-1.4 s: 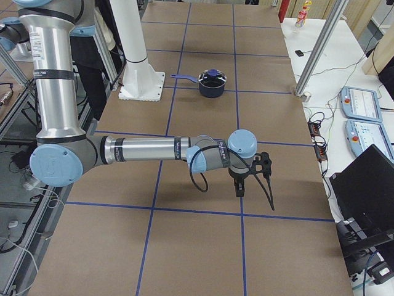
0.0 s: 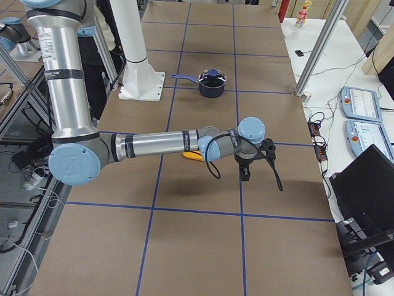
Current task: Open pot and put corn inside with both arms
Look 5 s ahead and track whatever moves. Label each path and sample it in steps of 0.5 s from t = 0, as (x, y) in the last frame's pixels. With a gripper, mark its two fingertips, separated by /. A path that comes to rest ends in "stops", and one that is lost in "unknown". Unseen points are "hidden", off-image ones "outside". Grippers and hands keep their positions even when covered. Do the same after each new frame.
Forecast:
robot's left gripper: outside/(225, 1) (227, 15)/(226, 17) (224, 29)/(223, 33) (224, 35)/(223, 39) (222, 45)/(221, 49) (221, 56)/(221, 61) (220, 62)/(220, 68) stops
robot's right gripper: (240, 158)/(243, 177) (237, 145)/(240, 163) (241, 133)/(244, 150) (241, 125)/(243, 142) (233, 129)/(233, 146) (217, 139)/(216, 155) (212, 142)/(210, 158) (205, 143)/(203, 159) (200, 146)/(197, 161) stops

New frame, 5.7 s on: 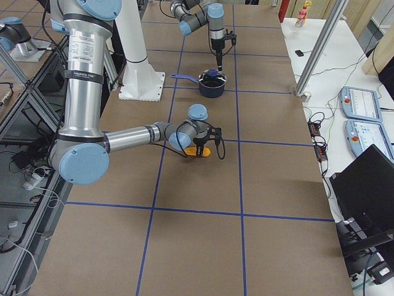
yellow corn cob: (197, 152) (200, 149) (204, 145) (205, 144) (209, 140) (214, 133) (222, 110) (218, 95) (213, 81) (209, 78) (207, 76)
glass lid with blue knob: (212, 76) (212, 76) (212, 76) (212, 76) (212, 74) (213, 70) (214, 58) hidden hidden hidden (211, 39)
robot's left gripper: (219, 64)/(219, 71) (219, 64)/(219, 71) (214, 68)/(214, 76) (213, 71)/(212, 77) (213, 72)/(212, 77) (213, 64)/(212, 69) (215, 51)/(213, 56) (219, 42)/(216, 46) (218, 35)/(215, 39) (214, 32)/(211, 35) (212, 31)/(209, 34)
robot's right gripper: (202, 149)/(201, 156) (202, 148)/(201, 155) (208, 143)/(207, 150) (210, 142)/(208, 149) (210, 142)/(209, 149) (219, 132)/(217, 138) (227, 109)/(225, 116) (225, 90)/(223, 96) (218, 80)/(216, 85) (213, 76)/(211, 81) (210, 76)/(208, 81)

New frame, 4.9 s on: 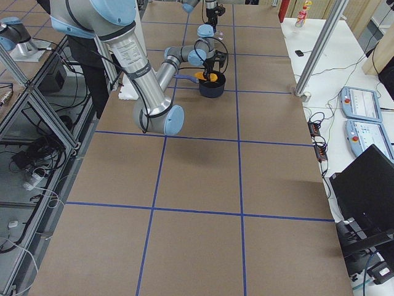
yellow corn cob: (206, 76) (209, 76) (212, 76) (214, 77) (213, 80) (212, 83) stops
robot's left gripper: (213, 31)/(209, 34) (212, 31)/(209, 34) (212, 31)/(208, 34) (212, 31)/(208, 34) (212, 31)/(208, 34) (212, 31)/(208, 34) (212, 31)/(208, 35) (212, 32)/(209, 35) (212, 31)/(208, 35) (217, 30)/(213, 34) (230, 20)/(226, 24)
robot's right gripper: (211, 76)/(209, 81) (209, 78)/(207, 83) (214, 78)/(212, 83) (219, 77)/(217, 82) (219, 78)/(217, 83) (216, 79)/(214, 84) (215, 76)/(212, 85) (217, 74)/(213, 84) (219, 73)/(216, 84) (232, 77)/(229, 88) (249, 87)/(248, 100)

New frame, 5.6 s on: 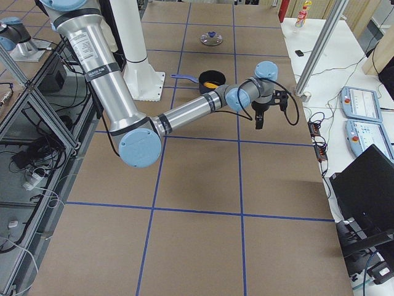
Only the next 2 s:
robot's left gripper: (237, 1)/(233, 4) outside outside stops
robot's right gripper: (257, 113)/(258, 129) (261, 144)/(263, 162) (254, 174)/(256, 195) (251, 177)/(251, 199) (254, 174)/(254, 196)

